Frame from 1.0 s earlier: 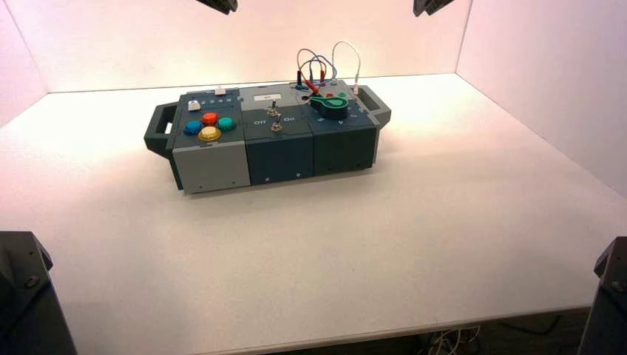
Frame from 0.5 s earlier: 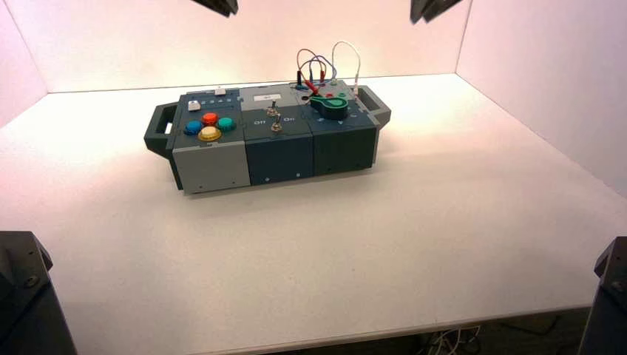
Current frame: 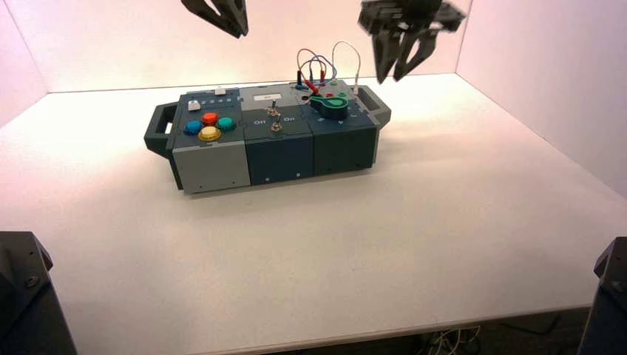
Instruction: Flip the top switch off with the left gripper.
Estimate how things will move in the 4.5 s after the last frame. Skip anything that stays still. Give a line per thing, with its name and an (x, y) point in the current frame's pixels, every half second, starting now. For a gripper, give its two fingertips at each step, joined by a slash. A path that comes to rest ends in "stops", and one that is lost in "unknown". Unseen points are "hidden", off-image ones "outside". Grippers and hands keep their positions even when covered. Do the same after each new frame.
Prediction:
left gripper: (238, 37)/(246, 35) (245, 45)/(253, 43) (251, 47)/(259, 45) (254, 41)/(262, 39) (270, 63)/(277, 61) (286, 84)/(292, 82) (286, 98)/(291, 96) (280, 107)/(285, 105) (279, 106)/(284, 105) (273, 111)/(278, 109)
right gripper: (380, 82)/(396, 80) (367, 91)/(383, 90) (362, 99)/(378, 97) (369, 106)/(385, 102) (372, 107)/(383, 102) stops

